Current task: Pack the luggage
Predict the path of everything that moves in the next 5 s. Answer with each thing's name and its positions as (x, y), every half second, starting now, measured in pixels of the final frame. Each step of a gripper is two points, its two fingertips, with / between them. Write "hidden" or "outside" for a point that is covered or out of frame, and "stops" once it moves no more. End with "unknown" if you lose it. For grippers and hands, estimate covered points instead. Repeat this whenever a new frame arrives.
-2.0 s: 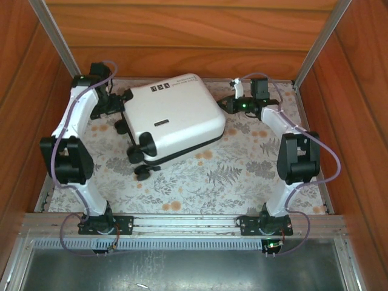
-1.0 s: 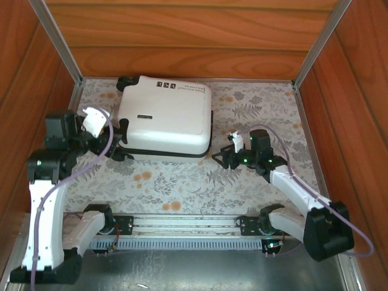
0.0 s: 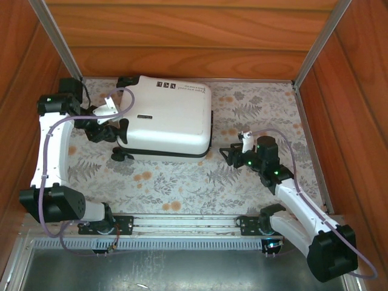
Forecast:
robot's left gripper: (109, 123)/(114, 135) (115, 125)/(117, 140) (118, 126)/(119, 138) (120, 130)/(120, 139) (118, 130)/(118, 138) (116, 128)/(116, 136) stops
robot's right gripper: (220, 150)/(230, 146) (220, 151)/(230, 147) (220, 153)/(231, 150) (220, 155)/(231, 152) (216, 149)/(227, 142) (209, 157)/(218, 151) (207, 155)/(211, 152) (208, 149)/(214, 145) (208, 154)/(214, 150) (204, 155)/(210, 152) (207, 150)/(211, 149)

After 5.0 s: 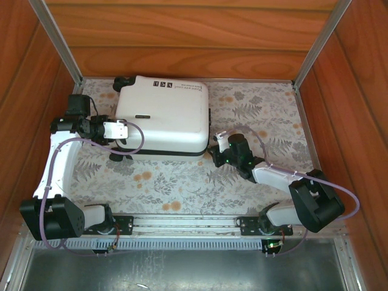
white suitcase with wheels: (160, 119) (160, 119) (160, 119) (158, 118) (157, 116) (156, 115) (157, 114) (158, 112) (157, 110) (154, 107) (154, 107)
robot's left gripper: (116, 128)/(116, 136) (116, 127)/(116, 136) (116, 127)/(116, 136) (116, 127)/(116, 135) (115, 126)/(115, 134) (116, 126)/(116, 134) (117, 125)/(118, 134) (118, 126)/(119, 134) (119, 125)/(120, 133) (121, 125)/(122, 133) (118, 122)/(129, 144)
robot's right gripper: (207, 150)/(211, 149) (206, 148)/(210, 146) (207, 151)/(213, 144) (204, 147)/(207, 144) (203, 144)/(203, 144) (206, 140)/(206, 140) (208, 136)/(208, 136) (209, 132)/(209, 132) (209, 125)/(209, 125) (207, 117)/(207, 117) (213, 98)/(217, 98)

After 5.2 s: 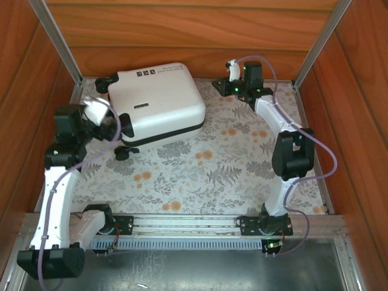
white suitcase with wheels: (153, 107) (153, 108) (149, 110) (141, 114) (136, 117) (136, 117) (136, 117) (134, 116) (133, 114) (137, 112) (161, 103)
robot's left gripper: (91, 107)/(115, 119) (78, 115)/(97, 111) (88, 112)/(104, 109) (93, 82)/(109, 81) (148, 78)/(162, 82) (64, 95)/(88, 88) (79, 153)/(95, 140) (88, 159)/(99, 145) (92, 157)/(102, 143) (87, 143)/(97, 132) (115, 113)/(126, 106)
robot's right gripper: (212, 84)/(215, 83) (203, 91)/(204, 91) (197, 106)/(197, 106) (177, 138)/(177, 137) (174, 147)/(180, 142) (195, 136)/(202, 139) (183, 132)/(187, 137) (179, 130)/(181, 134) (174, 133)/(175, 135) (177, 138)/(178, 140) (183, 142)/(184, 144)

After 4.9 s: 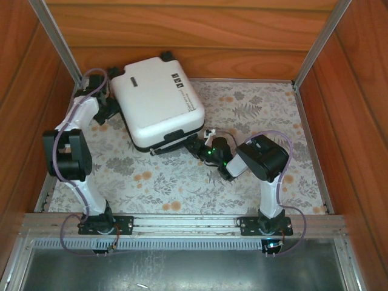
white suitcase with wheels: (158, 104) (176, 97) (172, 99) (170, 98) (168, 97) (164, 97) (160, 97) (153, 98) stops
robot's left gripper: (107, 119)/(118, 111) (110, 118)/(130, 108) (143, 156)/(160, 156) (136, 144)/(154, 143) (139, 143)/(154, 143) (141, 138)/(151, 137) (145, 138)/(145, 138) (154, 142)/(154, 142) (173, 140)/(173, 140) (180, 135)/(190, 139) (147, 143)/(168, 148)
robot's right gripper: (182, 143)/(184, 145) (185, 140)/(187, 142) (181, 142)/(182, 144) (180, 142)/(182, 144) (176, 140)/(178, 142) (176, 140)/(177, 142) (173, 140)/(175, 142) (167, 141)/(168, 143) (164, 143)/(166, 144) (169, 150)/(174, 153) (178, 155)/(187, 155)

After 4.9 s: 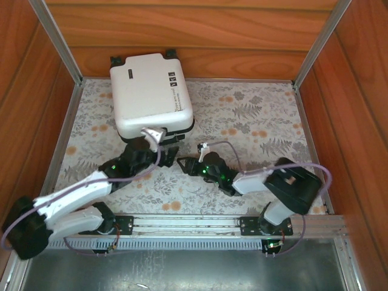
robot's left gripper: (158, 138)/(178, 147) (132, 168)/(146, 157) (148, 158)/(157, 145) (161, 149)/(164, 139) (169, 137)/(169, 135) (169, 138)/(169, 136) (169, 138)/(169, 136) (169, 138)/(169, 136) (166, 141)/(166, 139) (160, 149)/(159, 146) (159, 150)/(159, 148)
robot's right gripper: (178, 160)/(185, 160) (183, 148)/(195, 143) (187, 149)/(198, 144) (191, 151)/(200, 146) (192, 151)/(200, 147) (183, 149)/(194, 142) (177, 133)/(186, 128) (181, 129)/(184, 128) (181, 131)/(181, 131) (195, 132)/(195, 132) (198, 125)/(198, 125)

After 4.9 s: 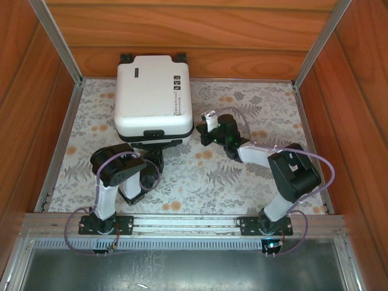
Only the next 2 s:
robot's left gripper: (159, 150)/(159, 148) (160, 156)/(160, 145) (174, 140)/(186, 136) (68, 141)/(91, 129) (86, 139)/(107, 132)
robot's right gripper: (198, 126)/(198, 126) (214, 116)/(227, 113) (240, 126)/(260, 127) (247, 130)/(268, 131) (244, 129)/(264, 129)

